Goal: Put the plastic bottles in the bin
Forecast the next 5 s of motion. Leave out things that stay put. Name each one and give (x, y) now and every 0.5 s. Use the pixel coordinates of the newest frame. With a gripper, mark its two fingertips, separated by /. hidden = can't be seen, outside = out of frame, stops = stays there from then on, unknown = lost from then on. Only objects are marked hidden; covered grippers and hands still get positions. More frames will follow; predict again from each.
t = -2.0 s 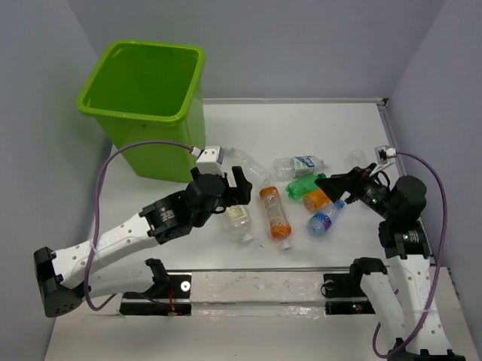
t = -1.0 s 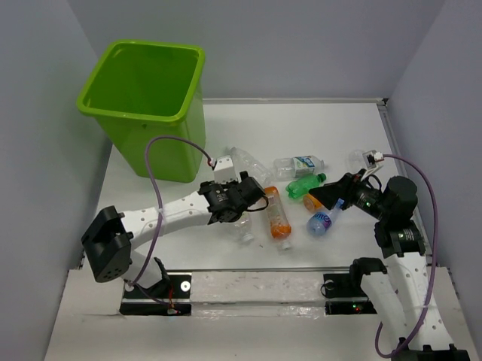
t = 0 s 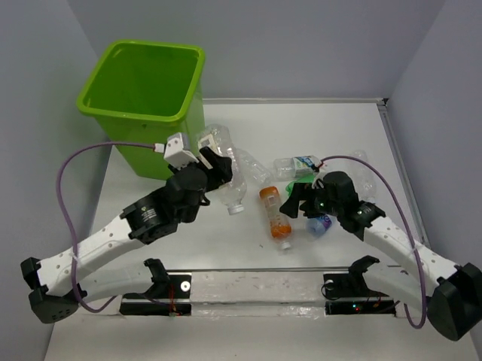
clear bottle with cream label: (222, 167) (167, 67) (149, 68) (150, 107) hidden hidden hidden hidden hidden hidden hidden
tall bottle with orange and white label: (276, 216) (276, 216) (271, 217) (257, 190) (200, 94) (152, 57) (165, 78) (160, 113) (160, 115) (160, 114) hidden
robot's left gripper: (209, 167)/(230, 159) (157, 70)/(180, 53) (115, 55)/(137, 36) (114, 64)/(143, 43) (138, 147)/(162, 137) (190, 204)/(206, 198) (206, 218)/(221, 210) (239, 199)/(259, 190) (243, 177)/(263, 164) (235, 166)/(254, 154) (233, 168)/(245, 161)
robot's right gripper: (279, 208)/(298, 206) (264, 211)/(286, 208) (266, 219)/(279, 216) (254, 201)/(266, 196) (200, 103)/(215, 93) (135, 70)/(151, 58) (149, 71)/(175, 52) (236, 90)/(238, 88) (294, 181)/(301, 178) (295, 197)/(304, 193) (295, 198)/(309, 194)

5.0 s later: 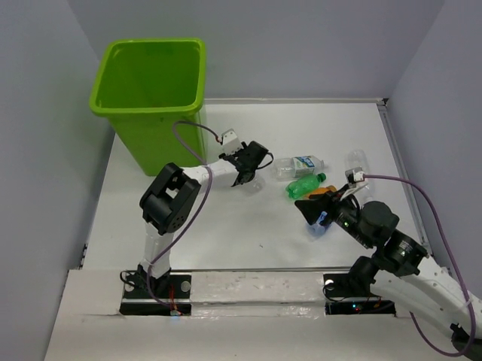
clear unlabelled bottle: (243, 168) (246, 156) (155, 53) (128, 25) hidden hidden hidden hidden hidden hidden hidden
clear unlabelled bottle: (362, 176) (362, 176) (362, 176) hidden (362, 176) (362, 176) (364, 176) (328, 113) (215, 64) (196, 49) (187, 51)
robot's left gripper: (233, 168)/(245, 161) (234, 156)/(249, 149) (144, 55)/(161, 40) (129, 48)/(157, 29) (141, 44)/(174, 26) (248, 193)/(269, 207) (234, 210)/(253, 226) (230, 212)/(251, 226) (234, 218)/(253, 233) stops
robot's right gripper: (295, 198)/(309, 194) (291, 186)/(310, 184) (289, 167)/(309, 165) (314, 152)/(340, 153) (346, 156)/(371, 164) (350, 160)/(374, 168) (358, 159)/(375, 164) (322, 75)/(343, 80) (203, 32)/(221, 32) (183, 36)/(201, 31) (173, 26)/(193, 17)

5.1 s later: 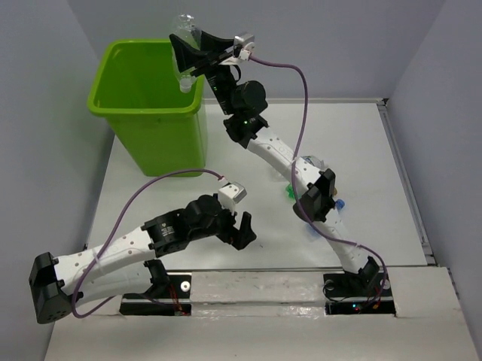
clear unlabelled bottle: (186, 52) (183, 87) hidden hidden hidden hidden hidden hidden hidden hidden hidden
bluish bottle with blue cap: (324, 220) (324, 220) (324, 220) (324, 220) (324, 220) (317, 225) (298, 227) (270, 218) (266, 217) (267, 213) (274, 153)
small orange bottle: (319, 199) hidden (319, 199) (319, 199) (319, 199) (319, 199) (319, 199) (319, 199) (319, 199) (323, 203) (329, 193)
robot's left gripper: (235, 222)/(255, 237) (233, 218)/(253, 233) (256, 219)/(276, 234) (320, 204)/(340, 221) (317, 209)/(334, 225) (318, 220)/(330, 230) (285, 230)/(298, 240) (258, 223)/(272, 229) (254, 223)/(268, 229) (255, 220)/(269, 226) (277, 165)/(294, 172)
robot's right gripper: (171, 33)/(190, 24) (165, 42)/(190, 32) (276, 90)/(278, 90) (368, 155)/(383, 162) (373, 163)/(386, 169) (352, 167)/(373, 177) (338, 173)/(361, 185) (317, 180)/(339, 194) (313, 187)/(329, 202) (313, 197)/(326, 210) (322, 192)/(333, 203)

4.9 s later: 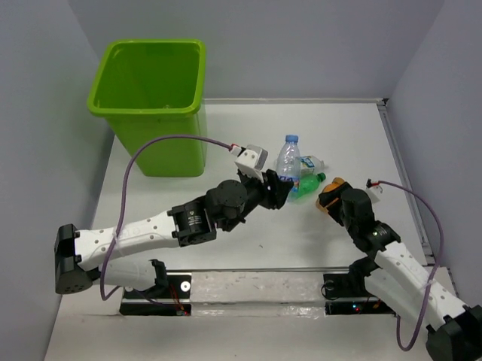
bluish bottle with blue cap: (288, 168) (188, 67) (171, 102) hidden hidden hidden hidden hidden hidden hidden hidden
small orange bottle: (331, 195) (321, 182) (302, 148) (226, 80) (168, 67) (153, 112) (175, 105) stops
small green bottle: (304, 186) (304, 186) (304, 186) (304, 186) (304, 186) (304, 186) (304, 186) (304, 186) (306, 189) (307, 195) (283, 192)
robot's left gripper: (276, 176)/(292, 182) (188, 63)/(207, 58) (147, 83)/(175, 69) (152, 128)/(177, 129) (192, 189)/(213, 192) (209, 193)/(228, 198) (265, 192)/(287, 205) (295, 179)/(313, 196) (296, 181)/(312, 197) (296, 194)/(309, 205) (267, 202)/(283, 210)
robot's right gripper: (322, 194)/(333, 205) (312, 187)/(323, 194) (296, 158)/(306, 160) (222, 96)/(235, 89) (159, 79)/(176, 69) (172, 87)/(189, 76) (331, 144)/(331, 144) (356, 178)/(356, 178) (357, 179)/(357, 179) (336, 166)/(355, 173) (315, 156)/(335, 168)

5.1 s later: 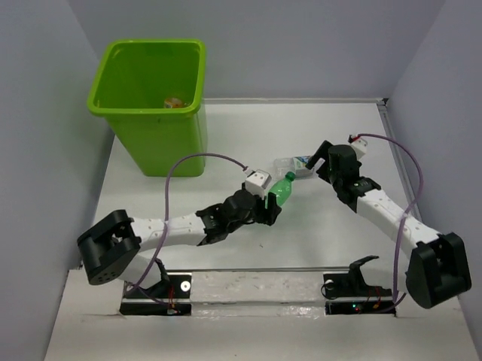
small green bottle: (279, 192) (254, 184) (245, 175) (231, 121) (193, 81) (162, 85) (158, 105) (160, 105) (157, 105) (155, 106) (160, 108)
clear bottle with blue-green label: (299, 166) (299, 166) (298, 162) (306, 164) (308, 156) (294, 136) (240, 91) (184, 62) (169, 69) hidden hidden
robot's left gripper: (264, 201)/(280, 209) (241, 196)/(257, 201) (234, 192)/(250, 197) (230, 149)/(250, 153) (168, 63)/(189, 55) (149, 80)/(175, 65) (151, 120)/(177, 120) (205, 198)/(221, 205) (212, 199)/(226, 211) (206, 195)/(222, 204) (206, 183)/(221, 192)
robot's right gripper: (311, 158)/(331, 171) (297, 151)/(313, 168) (295, 142)/(312, 157) (298, 157)/(313, 162) (303, 147)/(318, 151) (283, 126)/(299, 126) (221, 79)/(239, 73) (162, 54)/(181, 44) (146, 70)/(174, 54) (172, 63)/(201, 45) (298, 162)/(301, 161)

